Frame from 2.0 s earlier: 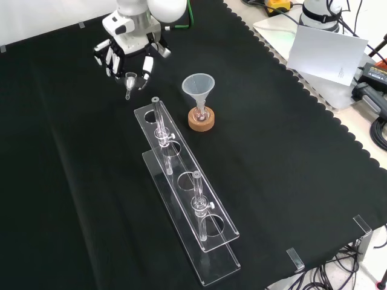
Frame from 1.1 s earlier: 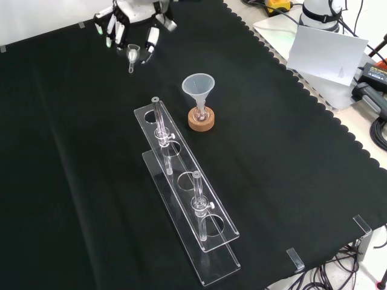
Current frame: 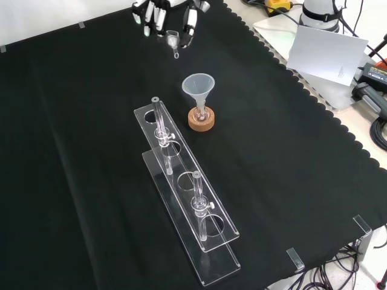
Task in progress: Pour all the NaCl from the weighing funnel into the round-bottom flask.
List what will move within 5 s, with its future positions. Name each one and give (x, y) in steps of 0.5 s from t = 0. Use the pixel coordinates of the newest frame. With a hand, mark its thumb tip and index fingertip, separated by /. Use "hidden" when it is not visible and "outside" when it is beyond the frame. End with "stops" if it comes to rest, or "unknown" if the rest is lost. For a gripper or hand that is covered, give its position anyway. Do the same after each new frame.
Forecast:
glass weighing funnel: (174, 42) (182, 46) (184, 49) (183, 51) (181, 53) (181, 55) (181, 56) (183, 58) (186, 60) stops
white NaCl powder: (172, 40) (181, 45) (182, 48) (180, 50) (179, 52) (178, 53) (178, 55) (181, 57) (183, 59) (185, 61) (185, 63)
five-fingered robot hand: (183, 46)/(161, 39) (193, 49)/(169, 43) (194, 51)/(171, 46) (193, 53)/(170, 49) (191, 55)/(169, 52) (190, 56)/(168, 54) (190, 57)/(168, 55) (191, 58)/(170, 58) (193, 59)/(173, 61) (195, 60)/(176, 63) (194, 59)/(175, 63)

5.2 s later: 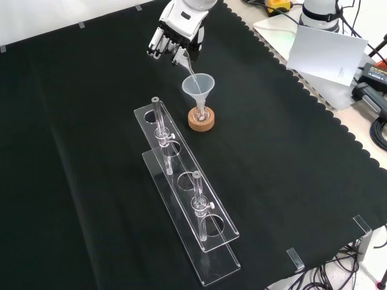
glass weighing funnel: (186, 61) (186, 61) (186, 61) (186, 62) (185, 61) (183, 60) (181, 60) (178, 62) stops
white NaCl powder: (185, 63) (190, 81) (196, 100) (201, 118) stops
five-fingered robot hand: (193, 59)/(174, 63) (193, 59)/(175, 64) (193, 59)/(175, 65) (192, 59)/(175, 65) (191, 58)/(175, 65) (189, 57)/(174, 64) (187, 57)/(173, 64) (184, 59)/(171, 66) stops

